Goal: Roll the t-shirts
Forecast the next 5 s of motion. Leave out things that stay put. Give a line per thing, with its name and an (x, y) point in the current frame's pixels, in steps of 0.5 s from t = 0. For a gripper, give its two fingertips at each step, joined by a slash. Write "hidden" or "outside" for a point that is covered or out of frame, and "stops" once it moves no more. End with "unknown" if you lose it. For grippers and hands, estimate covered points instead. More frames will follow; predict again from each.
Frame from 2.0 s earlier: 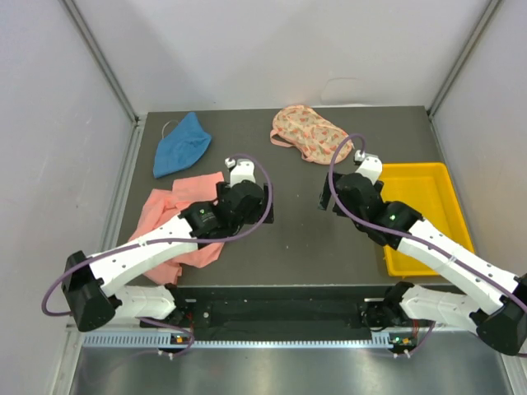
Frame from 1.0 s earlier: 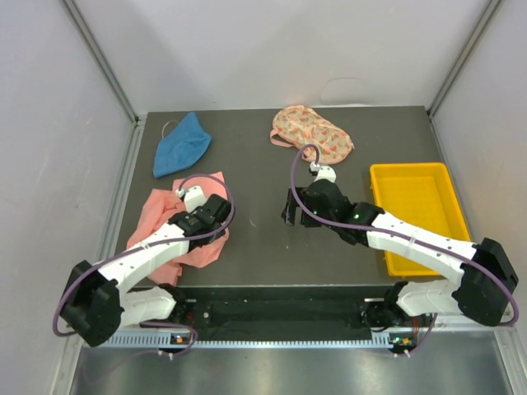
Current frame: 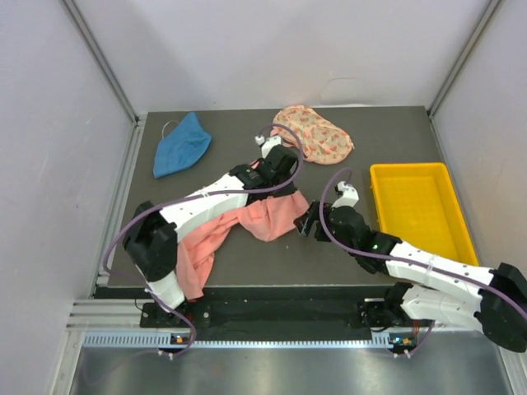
salmon pink t-shirt: (234, 228) (235, 217) (238, 214) (237, 210) (236, 207) (247, 170) (256, 168) (263, 197) stops
robot's left gripper: (288, 188)/(292, 187) (227, 196)/(238, 191) (187, 220)/(197, 214) (196, 233)/(198, 232) (189, 191)/(189, 191) (146, 132)/(146, 132) (204, 92)/(204, 92) (183, 158)/(202, 148) (176, 230)/(185, 220) (186, 232)/(191, 224) (188, 227)/(190, 223)
robot's right gripper: (295, 220)/(316, 223) (276, 234)/(297, 235) (242, 233)/(265, 228) (268, 221)/(269, 221) (298, 178)/(299, 178) (330, 124)/(331, 124) (334, 134)/(336, 135) (330, 164)/(348, 171) (329, 215)/(345, 219) stops

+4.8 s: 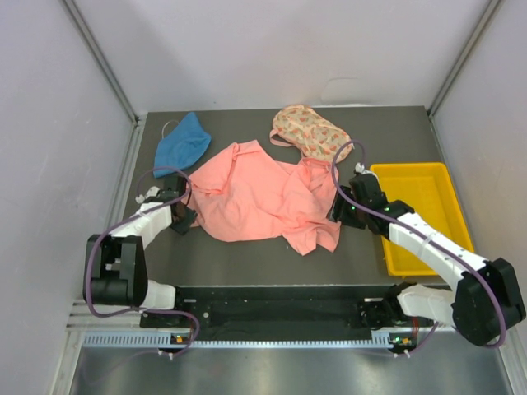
salmon pink t-shirt: (263, 197) (263, 197) (263, 197) (265, 190) (275, 164) (274, 150) (280, 118) (280, 136) (272, 177) stops
robot's left gripper: (187, 229)/(192, 222) (185, 223)/(185, 223) (177, 217)/(177, 217) (163, 197)/(163, 197) (134, 133)/(134, 133) (122, 84)/(122, 84) (143, 69)/(143, 69) (158, 164)/(158, 164) (163, 220)/(174, 208) (168, 223)/(173, 217) (170, 215)/(174, 212)
robot's right gripper: (328, 216)/(344, 220) (328, 221)/(344, 225) (330, 219)/(343, 224) (340, 197)/(341, 197) (374, 128)/(375, 128) (407, 63)/(408, 64) (368, 44)/(369, 45) (357, 147)/(357, 147) (345, 198)/(361, 207) (338, 240)/(354, 246) (336, 236)/(351, 242)

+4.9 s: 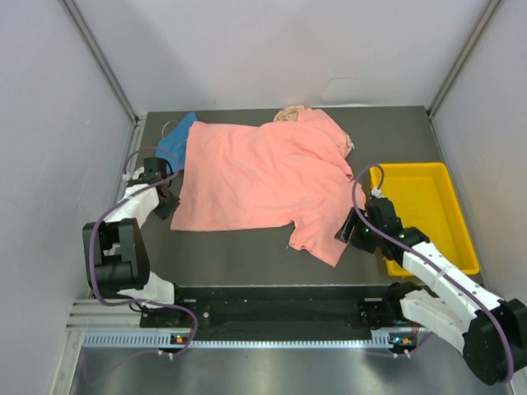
salmon pink t-shirt: (272, 177) (272, 177) (272, 177) (271, 178) (270, 179) (269, 181) (269, 182) (268, 177) (267, 165) (289, 149) (332, 173)
robot's left gripper: (169, 215)/(173, 211) (173, 220)/(177, 217) (174, 216)/(174, 216) (171, 212)/(171, 212) (161, 208)/(161, 208) (158, 211)/(158, 211) (155, 211)/(155, 211) (155, 210)/(155, 210) (149, 189)/(149, 189) (134, 136)/(134, 136) (95, 100)/(95, 100)
robot's right gripper: (336, 236)/(351, 242) (335, 234)/(350, 240) (335, 235)/(350, 241) (336, 235)/(352, 242) (336, 224)/(353, 231) (342, 227)/(360, 234) (341, 223)/(356, 230) (343, 223)/(348, 226) (353, 172)/(354, 173) (393, 108)/(394, 109) (443, 108)/(444, 108)

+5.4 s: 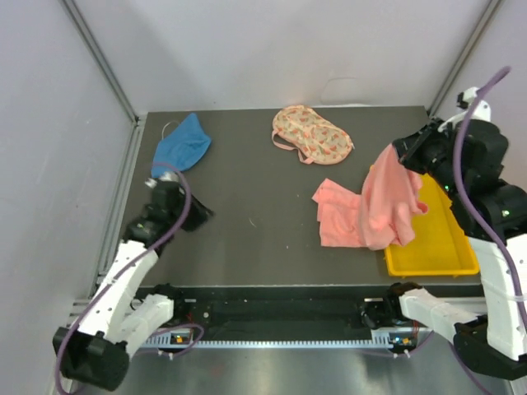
salmon pink t-shirt: (373, 207) (371, 207) (372, 207) (372, 207) (374, 206) (373, 197) (330, 179) (285, 183) (285, 130) (286, 83) (285, 143)
robot's left gripper: (212, 214)/(214, 213) (292, 239)/(297, 239) (317, 239)/(324, 239) (320, 240)/(325, 240) (325, 235)/(325, 235) (296, 199)/(296, 199) (183, 137)/(183, 137) (109, 130)/(109, 130) (145, 41)/(145, 41) (94, 27)/(94, 27) (152, 177)/(152, 177)
robot's right gripper: (397, 140)/(397, 140) (401, 142)/(402, 142) (405, 143)/(406, 144) (405, 144)/(406, 144) (405, 144)/(406, 144) (418, 130)/(419, 131) (455, 107)/(455, 108) (459, 114)/(460, 114) (388, 72)/(389, 73) (404, 20)/(404, 20) (352, 171)/(353, 172)

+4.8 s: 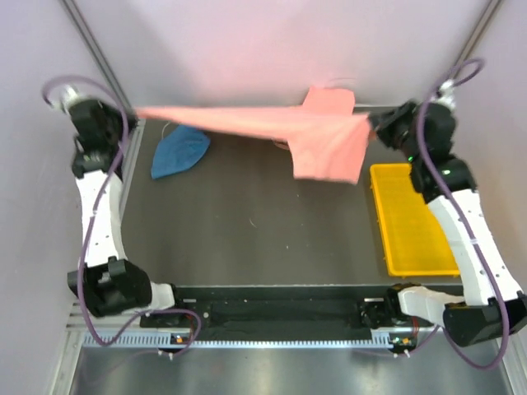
salmon pink t-shirt: (292, 132) (269, 168) (268, 171) (268, 171) (268, 171) (268, 171) (268, 172) (269, 174) stops
robot's left gripper: (132, 114)/(132, 114) (155, 221)/(155, 221) (156, 219)/(156, 219) (157, 220)/(157, 220) (157, 221)/(157, 221) (157, 222)/(157, 222) (157, 221)/(157, 221) (156, 223)/(156, 223) (153, 230)/(160, 220) (159, 233)/(164, 225) (160, 226)/(163, 220)
robot's right gripper: (371, 116)/(371, 116) (348, 199)/(351, 202) (348, 207)/(359, 213) (345, 224)/(354, 229) (342, 223)/(350, 228) (342, 226)/(348, 230) (345, 226)/(345, 227) (352, 234)/(352, 234) (346, 259)/(347, 260) stops

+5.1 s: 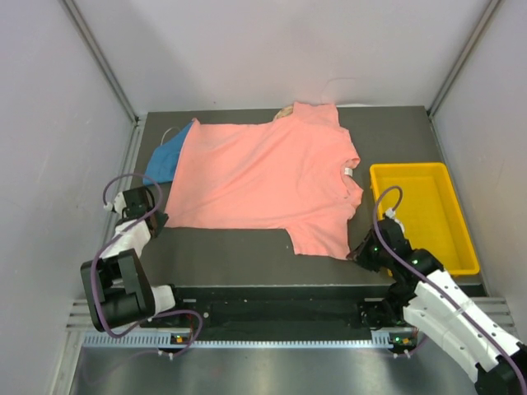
salmon pink t-shirt: (271, 177) (271, 177) (269, 178) (268, 195) (267, 201) (269, 194) (269, 191) stops
blue cloth with loop: (175, 156) (175, 156) (174, 158) (171, 166) stops
robot's left gripper: (160, 227)/(164, 221) (162, 224)/(163, 222) (151, 211)/(151, 211) (136, 223)/(136, 223) (159, 214)/(159, 214) (164, 193)/(164, 193) (165, 188)/(165, 188) (171, 189)/(171, 188) (149, 204)/(156, 193) (165, 219)/(168, 212) (165, 219)/(167, 214)
robot's right gripper: (348, 256)/(349, 256) (352, 253)/(352, 253) (361, 244)/(362, 244) (379, 256)/(380, 257) (351, 239)/(352, 239) (343, 196)/(343, 197) (352, 193)/(352, 194) (353, 192)/(355, 193) (346, 192)/(358, 199) (351, 225)/(362, 233) (345, 235)/(357, 243)

